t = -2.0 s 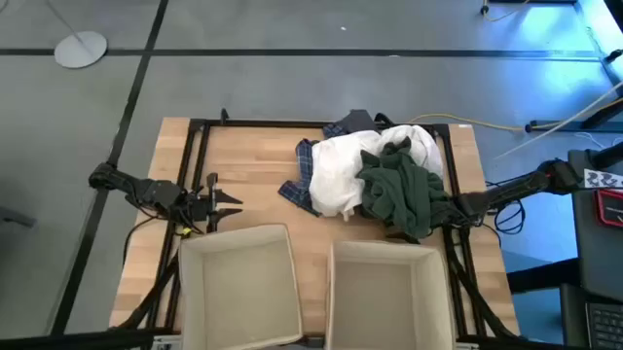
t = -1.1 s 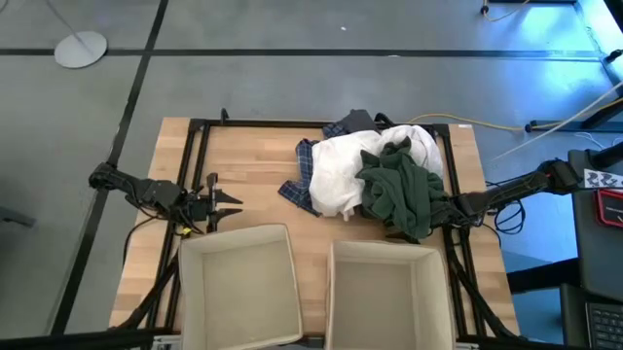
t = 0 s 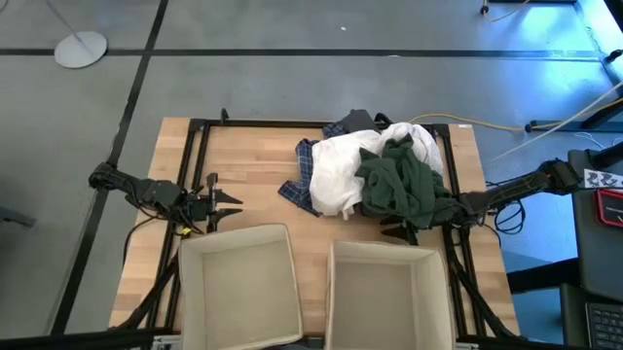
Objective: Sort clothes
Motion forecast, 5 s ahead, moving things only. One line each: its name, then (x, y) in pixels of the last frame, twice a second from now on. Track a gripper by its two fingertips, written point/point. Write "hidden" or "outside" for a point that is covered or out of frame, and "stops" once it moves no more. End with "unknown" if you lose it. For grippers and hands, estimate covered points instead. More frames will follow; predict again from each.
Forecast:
dark green garment: (402, 183) (399, 163) (404, 182) (423, 216) (423, 216) (423, 216) (423, 216) (422, 216) (419, 216) (417, 217) (413, 208)
dark gray garment: (374, 168) (373, 166) (379, 182) stops
robot's left gripper: (243, 204)/(242, 210) (242, 202)/(241, 208) (229, 187)/(228, 193) (223, 165)/(224, 171) stops
robot's right gripper: (380, 231)/(379, 223) (378, 221)/(376, 211) (387, 220)/(383, 209) (387, 179)/(389, 166) (387, 157)/(394, 143) (388, 177)/(398, 156) (410, 204)/(422, 186) (410, 206)/(423, 188) (405, 221)/(417, 204) (396, 219)/(407, 203) (398, 216)/(401, 212)

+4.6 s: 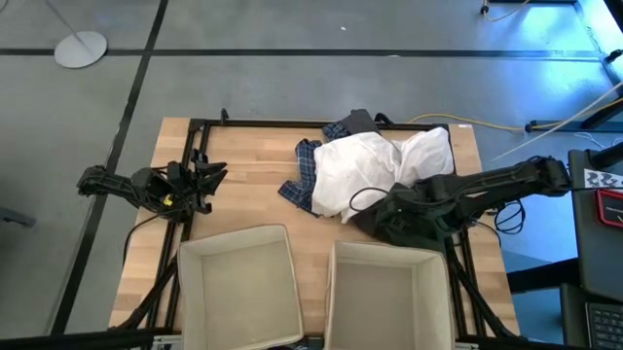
dark green garment: (417, 217) (412, 205) (408, 194) (403, 180) (403, 190) (403, 200) (401, 224) (398, 251) (396, 257) stops
beige fabric bin: (388, 300) (388, 300) (388, 300) (388, 300) (388, 300) (388, 300) (388, 300) (388, 300) (388, 295) (388, 289) (387, 283)
robot's right gripper: (394, 219)/(405, 203) (399, 214)/(400, 213) (397, 189)/(398, 187) (399, 161)/(400, 158) (401, 152)/(401, 149) (409, 173)/(409, 170) (413, 244)/(412, 240) (399, 248)/(399, 244) (393, 253)/(394, 250) (396, 255)/(396, 252) (384, 266)/(385, 259)

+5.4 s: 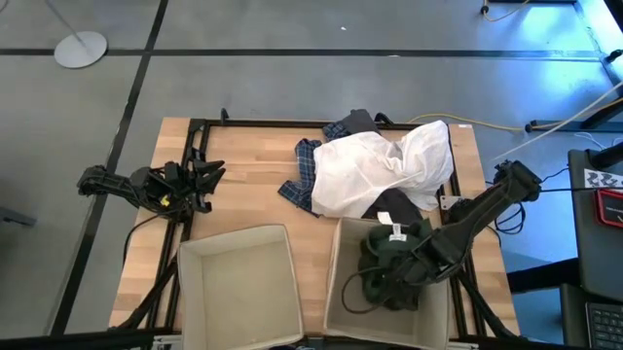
dark green garment: (392, 264) (394, 269) (391, 279) (390, 279) stops
robot's right gripper: (393, 289)/(395, 271) (390, 271)/(393, 251) (396, 306)/(398, 287) (391, 336)/(385, 317) (377, 299)/(372, 280) (387, 319)/(381, 302) (346, 263)/(342, 242) (374, 167)/(381, 149) (385, 154)/(393, 137) (401, 158)/(408, 143) (403, 172)/(408, 157)

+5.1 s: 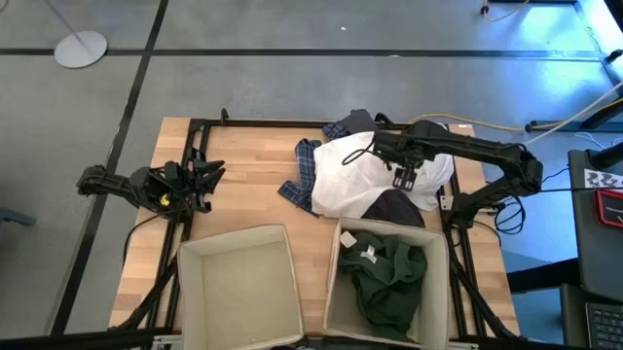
white garment: (381, 172) (381, 172) (369, 172) (356, 171) (353, 169) (350, 166) (345, 168) (340, 183) (338, 188) (341, 192) (346, 194)
dark gray garment: (378, 177) (378, 177) (371, 176) (361, 175) (356, 174) (352, 173) stops
robot's left gripper: (224, 163)/(225, 169) (225, 164)/(226, 169) (224, 164)/(225, 169) (225, 164)/(226, 169) (225, 164)/(226, 170) (233, 168)/(234, 174) (269, 165)/(271, 172) (299, 154)/(305, 170) (330, 160)/(335, 184) (348, 176)/(348, 200) (347, 187)/(347, 189)
robot's right gripper: (406, 171)/(411, 156) (400, 173)/(407, 158) (369, 178)/(374, 165) (352, 175)/(357, 164) (353, 169)/(354, 168) (348, 144)/(348, 143) (345, 140)/(345, 140) (339, 167)/(339, 166) (337, 179)/(337, 179) (331, 186)/(331, 185) (330, 186)/(328, 179)

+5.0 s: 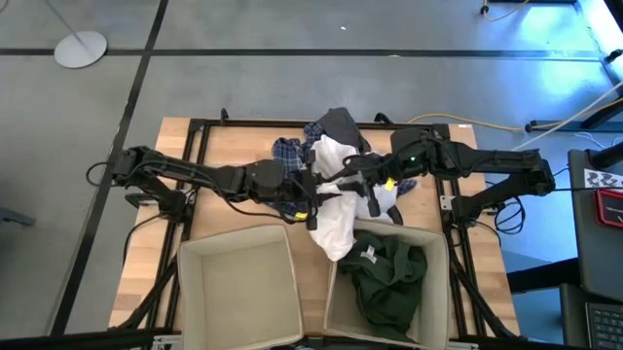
white garment: (346, 194) (311, 191) (271, 192) (211, 213) (206, 227) (235, 256) (240, 268) (243, 261) (240, 263) (242, 268) (244, 274)
robot's left gripper: (347, 187)/(347, 189) (311, 167)/(312, 170) (253, 156)/(252, 161) (167, 167)/(162, 174) (200, 189)/(196, 195) (253, 246)/(252, 252) (256, 255)/(257, 260) (266, 259)/(267, 263) (263, 262)/(264, 267) (268, 268)/(268, 272) (270, 261)/(271, 275)
robot's right gripper: (330, 186)/(328, 179) (372, 155)/(375, 134) (391, 157)/(394, 138) (387, 159)/(390, 140) (387, 160)/(390, 141) (384, 162)/(387, 143) (377, 168)/(380, 150) (376, 170)/(378, 152) (376, 170)/(378, 152) (376, 170)/(378, 152) (368, 174)/(371, 157)

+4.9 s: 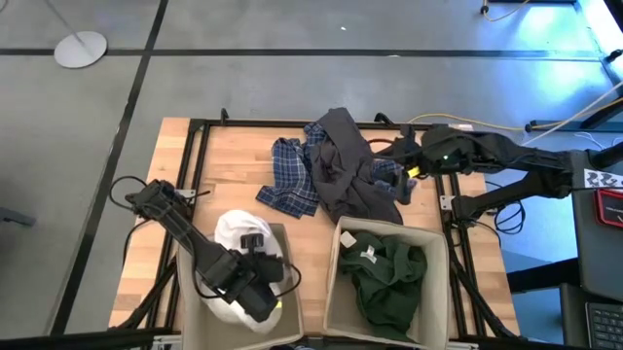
white garment: (243, 273) (246, 279) (248, 286) stops
robot's left gripper: (270, 264)/(270, 274) (266, 265)/(266, 286) (270, 187)/(277, 208) (255, 162)/(264, 181) (262, 175)/(270, 192) (273, 182)/(278, 201) (273, 182)/(278, 201) (277, 181)/(284, 200) stops
robot's right gripper: (370, 174)/(372, 156) (368, 175)/(371, 157) (370, 176)/(372, 159) (356, 174)/(360, 158) (336, 173)/(342, 160) (332, 197)/(337, 183) (333, 205)/(336, 192) (332, 209)/(334, 196) (335, 202)/(335, 200) (332, 183)/(332, 182) (352, 132)/(352, 132)

